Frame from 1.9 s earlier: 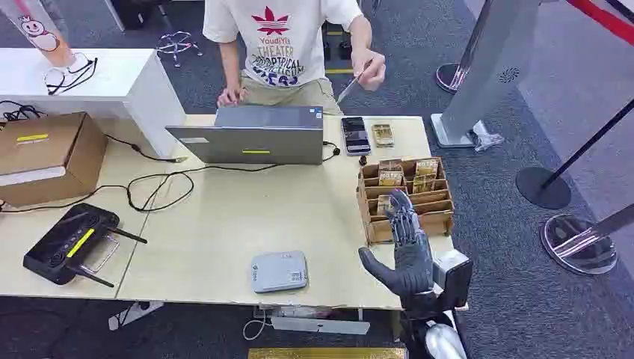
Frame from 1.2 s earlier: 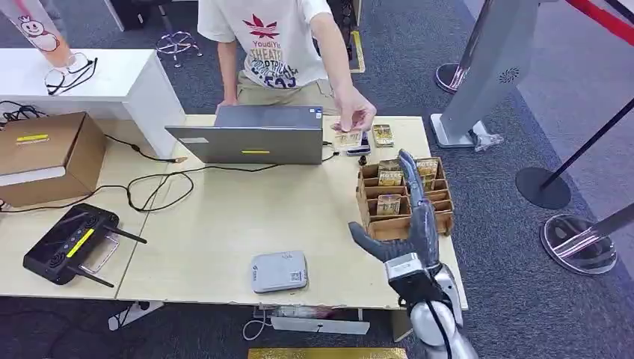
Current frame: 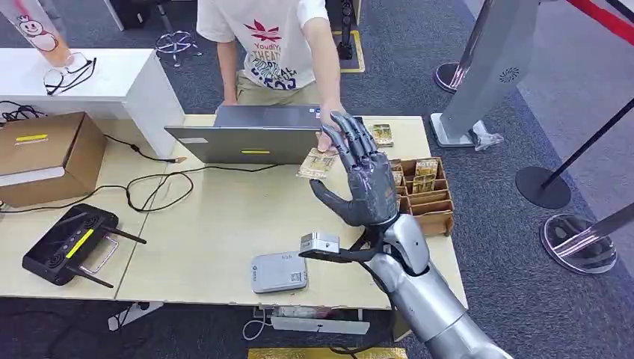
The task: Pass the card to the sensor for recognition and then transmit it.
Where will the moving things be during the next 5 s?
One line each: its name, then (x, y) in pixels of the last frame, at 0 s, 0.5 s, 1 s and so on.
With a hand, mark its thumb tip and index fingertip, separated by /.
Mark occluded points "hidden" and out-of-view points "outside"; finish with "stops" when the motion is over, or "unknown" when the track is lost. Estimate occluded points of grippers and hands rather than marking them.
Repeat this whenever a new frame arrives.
gold printed card: (317, 165) (317, 165) (317, 163) (313, 179) (300, 194) (281, 225) (275, 244) (272, 260) (272, 266) (276, 260) (283, 251)
smartphone: (356, 136) (356, 136) (356, 136) (356, 136) (356, 136) (356, 136) (355, 134) (343, 114) (295, 83) (267, 70) (266, 67)
five-fingered robot hand: (313, 182)/(324, 127) (320, 171)/(318, 156) (321, 168)/(315, 159) (316, 174)/(318, 158) (305, 181)/(305, 167) (283, 210)/(282, 196) (276, 231)/(275, 218) (271, 249)/(272, 234) (270, 254)/(273, 240) (274, 249)/(278, 236) (281, 241)/(285, 230)
human hand on the left: (238, 105)/(232, 110) (238, 105)/(232, 110) (238, 105)/(232, 110) (238, 105)/(232, 110) (237, 105)/(231, 110) (239, 105)/(233, 110) (240, 104)/(234, 110) (265, 83)/(268, 97) (270, 66)/(271, 79) (262, 62)/(256, 72) (259, 57)/(254, 71)
human hand on the right: (322, 150)/(334, 151) (323, 154)/(334, 161) (324, 156)/(336, 173) (318, 159)/(332, 175) (347, 113)/(356, 125) (347, 117)/(365, 120) (341, 115)/(363, 124) (330, 100)/(354, 111) (296, 68)/(306, 84) (276, 53)/(278, 72) (276, 54)/(278, 72)

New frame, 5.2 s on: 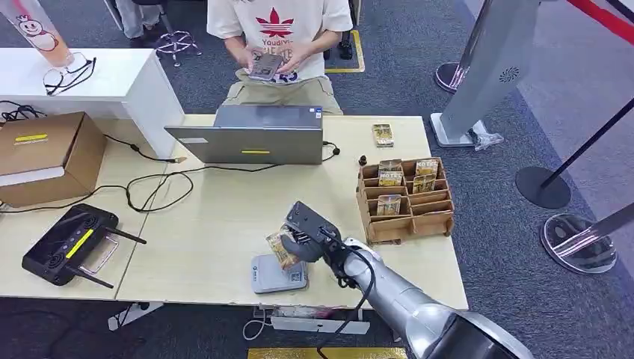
gold printed card: (285, 248) (288, 255) (289, 264) (288, 271) (288, 273) (289, 275) (291, 278) (294, 277) (300, 252) (308, 221) (316, 190)
light grey card reader: (279, 272) (279, 272) (277, 274) (273, 278) stops
smartphone: (266, 66) (266, 68) (269, 68) (269, 67) (268, 67) (266, 70) (265, 72) (265, 73) (261, 71) (256, 68) (251, 65)
five-fingered robot hand: (283, 238)/(287, 227) (287, 245)/(290, 233) (288, 252)/(292, 241) (286, 260)/(290, 248) (286, 261)/(291, 250) (286, 264)/(293, 252) (287, 266)/(295, 254) (291, 265)/(297, 254) (299, 240)/(304, 229) (309, 209)/(312, 198) (319, 178)/(321, 167)
human hand on the right: (276, 55)/(278, 72) (278, 56)/(279, 74) (279, 58)/(281, 75) (284, 55)/(281, 73) (287, 56)/(281, 74) (283, 59)/(279, 75) (283, 60)/(280, 78) (295, 65)/(290, 84) (307, 74)/(304, 93) (318, 85)/(318, 102) (330, 96)/(332, 111)

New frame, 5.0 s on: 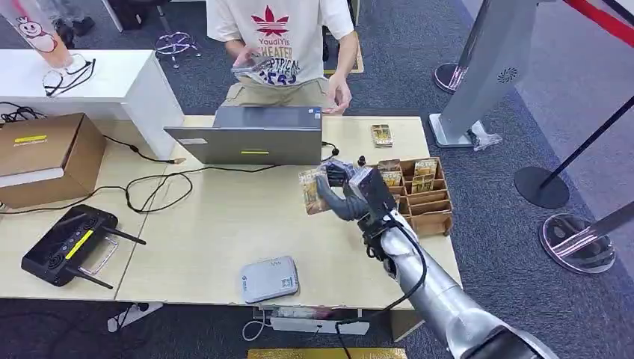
gold printed card: (316, 190) (340, 130) (349, 105) (355, 88) (359, 77) (355, 92) (353, 105) (358, 110) (356, 113) (353, 115) (352, 119)
five-fingered robot hand: (319, 178)/(321, 167) (346, 117)/(348, 104) (356, 92)/(361, 78) (361, 79)/(367, 64) (364, 72)/(370, 55) (362, 88)/(371, 65) (363, 104)/(385, 64) (369, 113)/(409, 54) (378, 150)/(417, 89) (387, 193)/(421, 137) (393, 212)/(418, 165)
human hand on the left: (258, 53)/(251, 67) (260, 55)/(258, 67) (257, 56)/(255, 68) (250, 58)/(248, 70) (245, 59)/(243, 71) (245, 57)/(243, 70) (249, 53)/(248, 67) (254, 52)/(256, 65) (257, 52)/(258, 65) (260, 53)/(258, 65) (255, 55)/(258, 66)
human hand on the right: (330, 96)/(332, 111) (335, 90)/(341, 100) (337, 81)/(348, 90) (337, 92)/(350, 96) (338, 109)/(351, 110) (344, 107)/(356, 110) (353, 99)/(366, 100) (356, 102)/(367, 104) (354, 105)/(364, 107) (351, 106)/(359, 109) (351, 110)/(359, 112)

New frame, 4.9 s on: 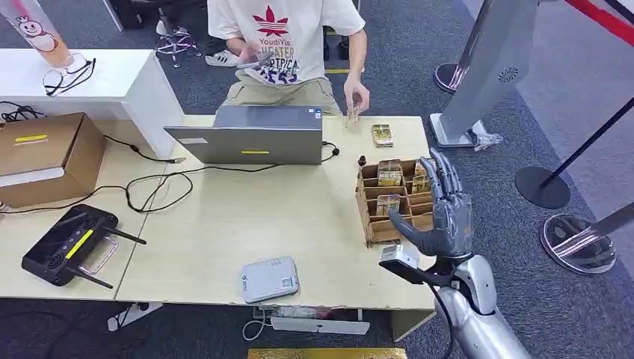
five-fingered robot hand: (391, 213)/(422, 160) (398, 209)/(404, 187) (416, 209)/(424, 178) (437, 214)/(450, 181) (445, 219)/(459, 183) (448, 220)/(461, 184) (447, 221)/(460, 186) (446, 222)/(458, 186) (444, 224)/(455, 189) (443, 226)/(453, 194) (442, 228)/(451, 199)
human hand on the right: (351, 109)/(359, 111) (353, 114)/(361, 116) (352, 117)/(361, 120) (350, 119)/(359, 121) (329, 109)/(336, 115) (318, 105)/(325, 112) stops

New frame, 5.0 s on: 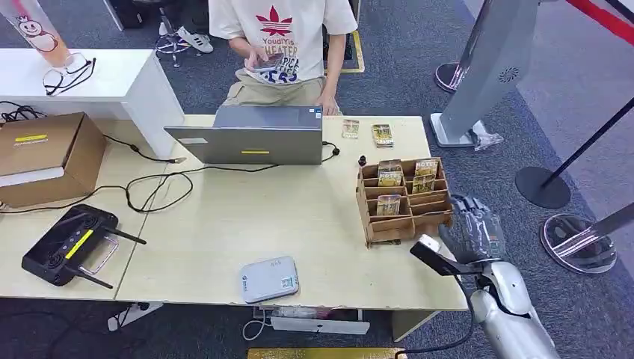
gold printed card: (430, 213) (431, 214) (432, 214) (432, 215) (432, 212) (430, 193) (425, 167) (402, 121) (384, 91) (369, 72) (359, 96)
smartphone: (266, 62) (266, 63) (266, 63) (266, 63) (266, 63) (266, 63) (266, 62) (259, 62) (253, 64) stops
five-fingered robot hand: (442, 228)/(451, 199) (444, 223)/(448, 203) (446, 218)/(445, 207) (448, 217)/(446, 206) (449, 212)/(448, 201) (449, 191)/(449, 180) (445, 165)/(443, 154) (424, 116)/(419, 106) (406, 84)/(399, 71) (390, 62)/(383, 47) (379, 84)/(380, 67)
human hand on the left: (266, 59)/(259, 69) (268, 57)/(259, 69) (269, 55)/(259, 69) (268, 54)/(259, 69) (268, 57)/(259, 69) (266, 55)/(259, 69) (261, 55)/(258, 68) (254, 54)/(255, 68) (249, 55)/(251, 69) stops
human hand on the right: (316, 105)/(325, 113) (316, 105)/(325, 113) (316, 105)/(325, 113) (316, 105)/(325, 113) (316, 105)/(325, 113) (317, 105)/(325, 113) (318, 105)/(325, 113) (325, 87)/(329, 99) (340, 78)/(339, 96) (361, 75)/(352, 100) (354, 88)/(362, 88)

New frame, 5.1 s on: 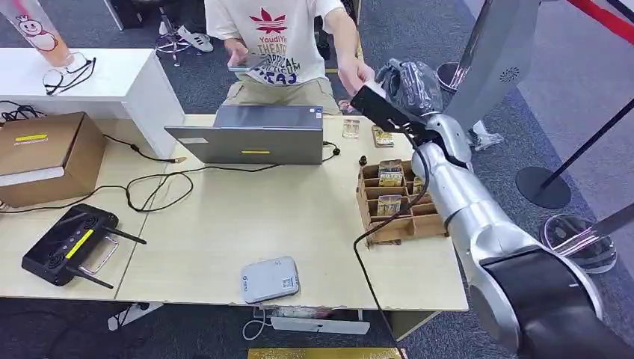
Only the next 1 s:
five-fingered robot hand: (376, 88)/(379, 71) (370, 97)/(381, 52) (366, 102)/(378, 42)
human hand on the right: (353, 90)/(364, 85) (345, 88)/(355, 88) (341, 96)/(351, 96)

